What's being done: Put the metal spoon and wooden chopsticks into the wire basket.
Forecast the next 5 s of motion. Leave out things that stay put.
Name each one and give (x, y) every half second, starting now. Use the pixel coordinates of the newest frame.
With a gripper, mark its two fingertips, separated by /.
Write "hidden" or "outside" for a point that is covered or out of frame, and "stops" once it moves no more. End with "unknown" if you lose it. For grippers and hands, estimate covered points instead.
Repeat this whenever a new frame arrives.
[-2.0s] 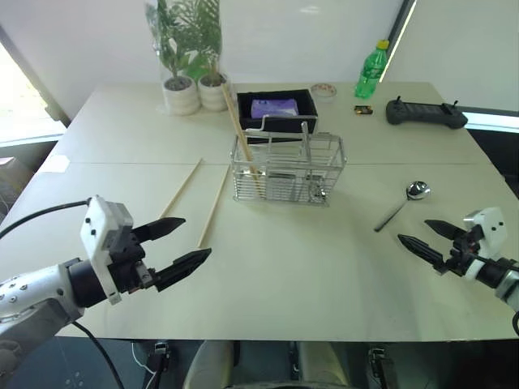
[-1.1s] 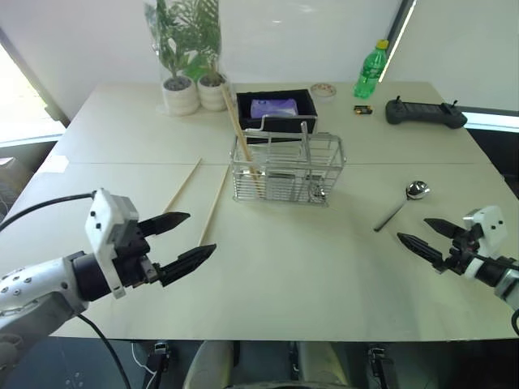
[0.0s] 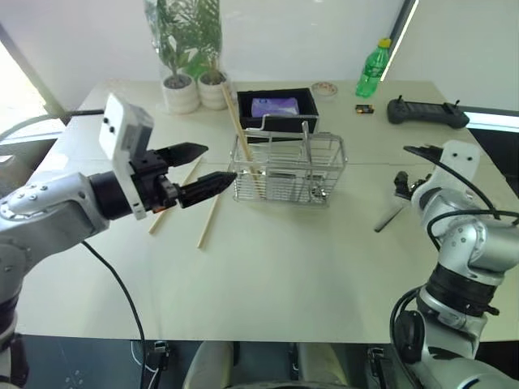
metal spoon: (404, 205) (395, 201) (390, 199) (389, 198) (387, 198) (393, 186) (388, 152) (319, 60) (302, 84) (311, 158) (313, 160)
wooden chopstick: (176, 196) (170, 198) (167, 199) (166, 199) (166, 199) stops
wooden chopstick: (214, 206) (208, 207) (206, 208) (205, 208) (204, 208) stops
left gripper: (208, 148)/(238, 174) (246, 139)/(273, 174) (261, 134)/(286, 172) (259, 129)/(286, 167) (258, 124)/(286, 162) (256, 125)/(284, 163) (248, 128)/(275, 166) (221, 135)/(249, 171) (223, 129)/(251, 169) stops
right gripper: (401, 173)/(428, 174) (393, 194)/(420, 193) (386, 201)/(412, 200) (379, 198)/(405, 198) (372, 194)/(398, 196) (387, 183)/(399, 184) (388, 147)/(394, 149) (311, 35)/(318, 33) (290, 70)/(296, 67) (277, 80)/(313, 66) (303, 53)/(345, 36)

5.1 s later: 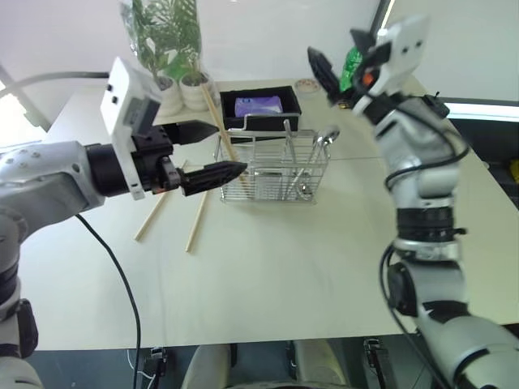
metal spoon: (314, 160) (316, 160) (321, 160) (325, 160) stops
wooden chopstick: (162, 200) (163, 200) (166, 198) (170, 196) (169, 196) (169, 184) (160, 123) (170, 72) (236, 77) (238, 130) (239, 133)
left gripper: (219, 129)/(247, 165) (165, 131)/(198, 149) (150, 174)/(179, 183) (165, 176)/(190, 182) (171, 175)/(192, 180) (177, 164)/(184, 167) (164, 106)/(169, 108) (170, 50)/(175, 52) (238, 19)/(247, 22) (233, 34)/(262, 34) (177, 26)/(205, 29)
right gripper: (308, 47)/(351, 30) (343, 100)/(362, 51) (349, 193)/(352, 145) (343, 199)/(351, 151) (338, 193)/(349, 147) (337, 192)/(348, 147) (339, 197)/(349, 152) (340, 201)/(350, 156) (339, 200)/(350, 156) (343, 194)/(357, 151) (348, 199)/(361, 156)

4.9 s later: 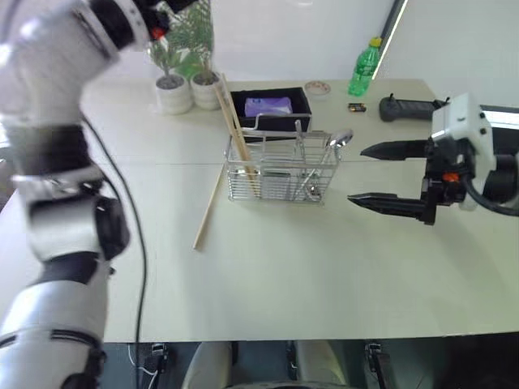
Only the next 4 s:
wooden chopstick: (238, 133) (240, 133) (238, 133) (244, 134) stops
wooden chopstick: (209, 206) (210, 206) (209, 206) (213, 205) (198, 164) (179, 112) (167, 49) (255, 70) (249, 134)
left gripper: (180, 0)/(209, 0) (166, 131)/(189, 146) (204, 177)/(225, 189) (217, 179)/(232, 188) (202, 142)/(210, 147) (178, 92)/(184, 96) (152, 6)/(157, 9) (257, 37)/(262, 40) (250, 51)/(288, 58)
right gripper: (347, 197)/(360, 153) (351, 209)/(362, 166) (341, 208)/(357, 166) (339, 206)/(358, 165) (338, 204)/(355, 162) (339, 200)/(355, 157) (339, 194)/(355, 151) stops

